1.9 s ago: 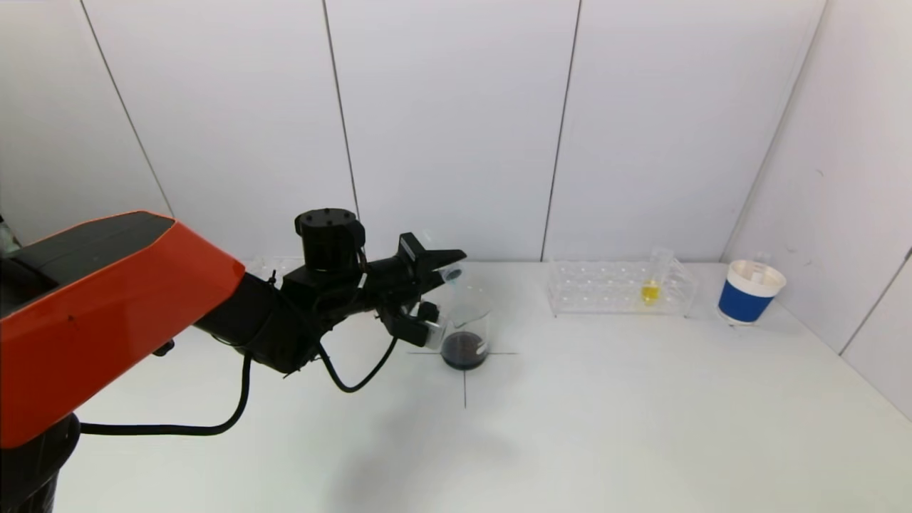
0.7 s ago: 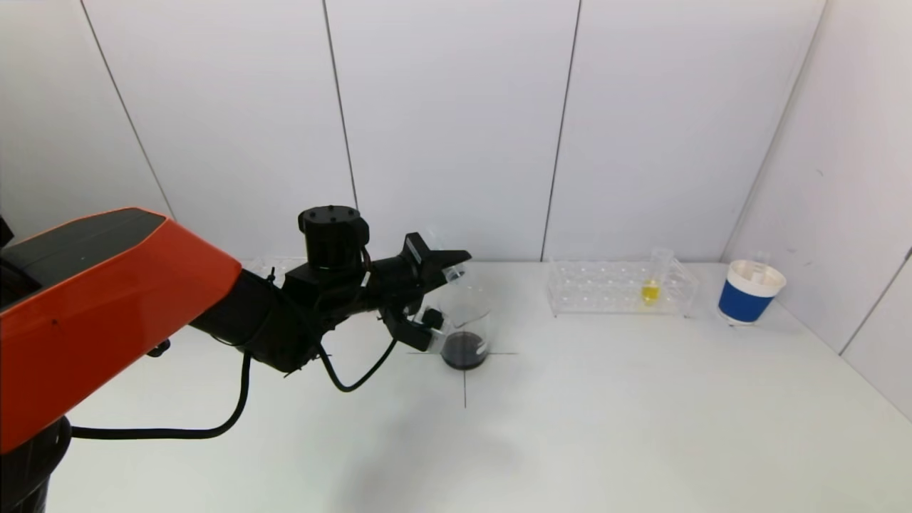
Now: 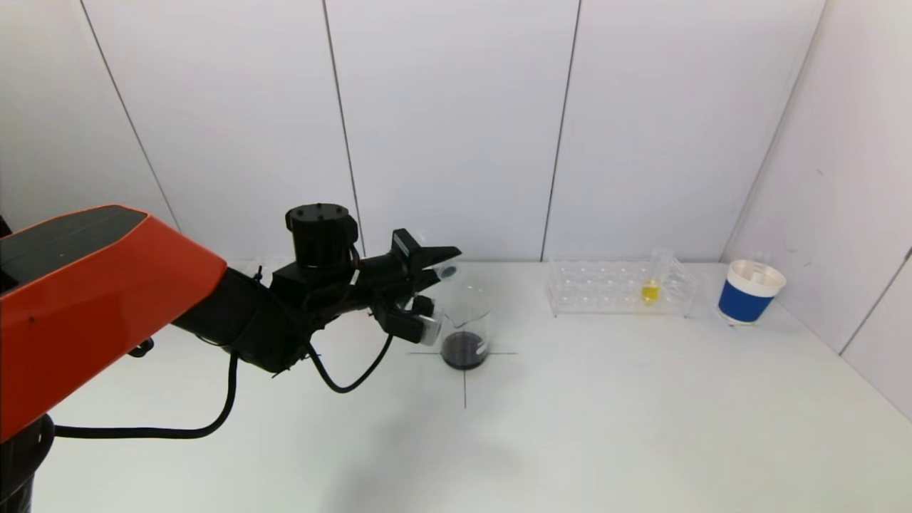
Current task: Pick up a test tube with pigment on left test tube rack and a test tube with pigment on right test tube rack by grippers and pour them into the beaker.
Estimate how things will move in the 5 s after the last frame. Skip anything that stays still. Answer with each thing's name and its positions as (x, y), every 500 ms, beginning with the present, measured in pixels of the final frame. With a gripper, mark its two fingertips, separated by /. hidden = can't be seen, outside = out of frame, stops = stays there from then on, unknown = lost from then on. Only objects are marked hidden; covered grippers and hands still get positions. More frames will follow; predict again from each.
test tube with blue pigment: (435, 255) (455, 236) (440, 224) hidden hidden hidden (206, 180) (173, 204) (170, 231) (179, 253) (185, 260)
robot's left gripper: (456, 247)/(454, 259) (471, 216)/(474, 232) (451, 186)/(461, 200) (414, 159)/(429, 169) (354, 109)/(373, 114) (255, 108)/(274, 109) (189, 146)/(209, 146) (156, 175)/(174, 174) (133, 200)/(150, 198) (143, 219)/(159, 217) (153, 221)/(169, 219)

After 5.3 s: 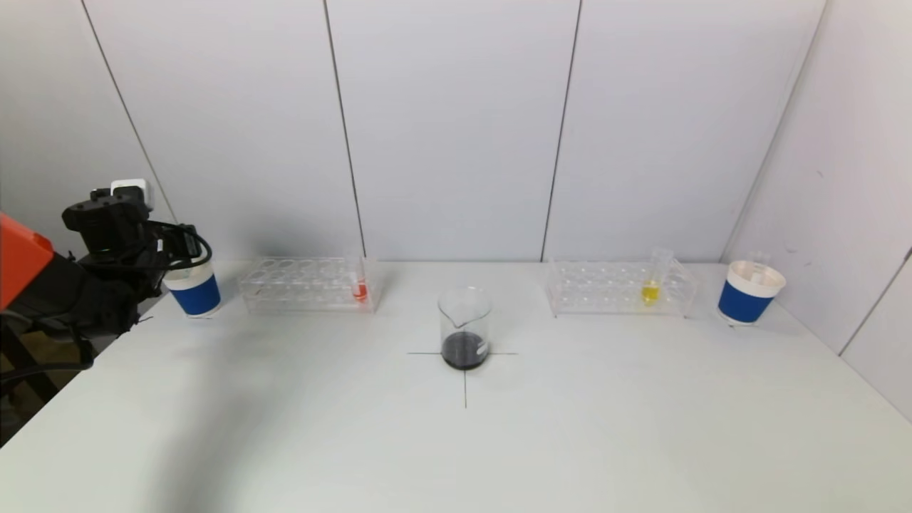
test tube with blue pigment: (187, 264) (189, 272) (192, 274) (194, 276) stops
robot's left gripper: (161, 224)/(176, 222) (166, 234)/(181, 232) (167, 239)/(182, 237) (168, 240)/(182, 238) (169, 242)/(183, 240) (168, 242)/(183, 239) (160, 241)/(189, 237) (143, 244)/(205, 234) (143, 244)/(205, 234) (139, 239)/(202, 229) (124, 220)/(191, 210)

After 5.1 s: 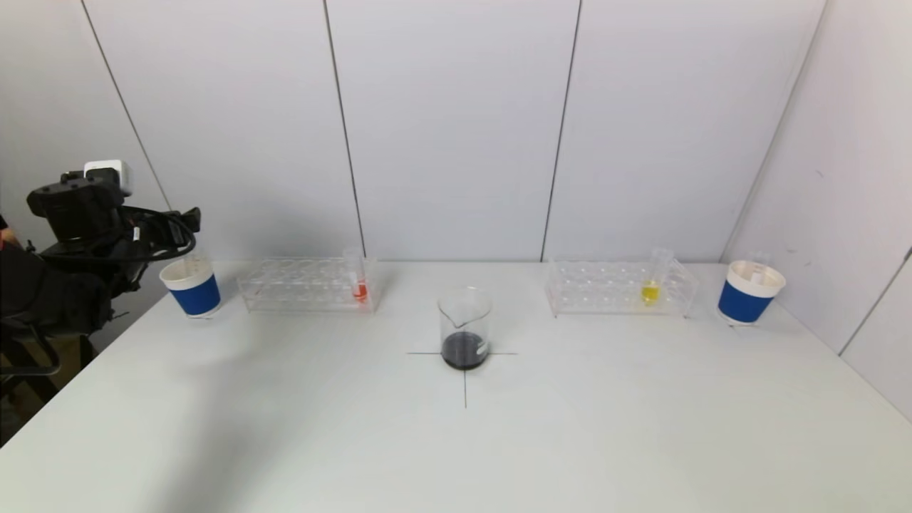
robot's left gripper: (121, 216)/(189, 206) (72, 184)/(153, 173) outside/(95, 159) outside/(3, 180) outside outside outside outside outside outside outside

